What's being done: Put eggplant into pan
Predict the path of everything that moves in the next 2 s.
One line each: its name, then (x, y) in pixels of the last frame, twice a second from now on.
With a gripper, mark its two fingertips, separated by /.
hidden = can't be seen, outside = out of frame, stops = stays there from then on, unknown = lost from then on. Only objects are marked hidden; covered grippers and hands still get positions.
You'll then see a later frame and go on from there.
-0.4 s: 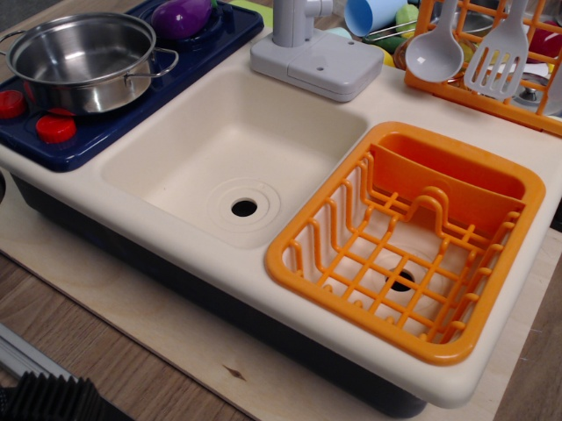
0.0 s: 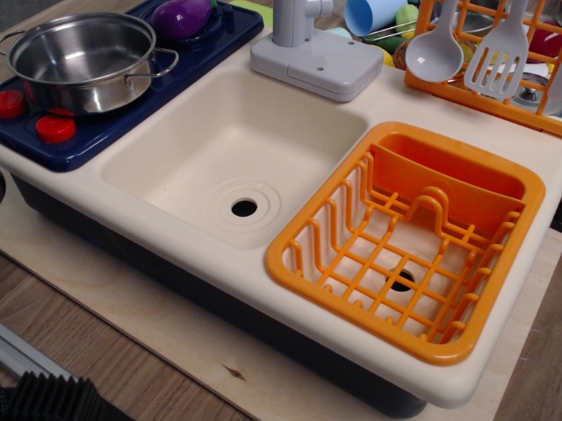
black robot gripper: outside (195, 17)/(148, 3) (198, 33)/(150, 18) outside outside

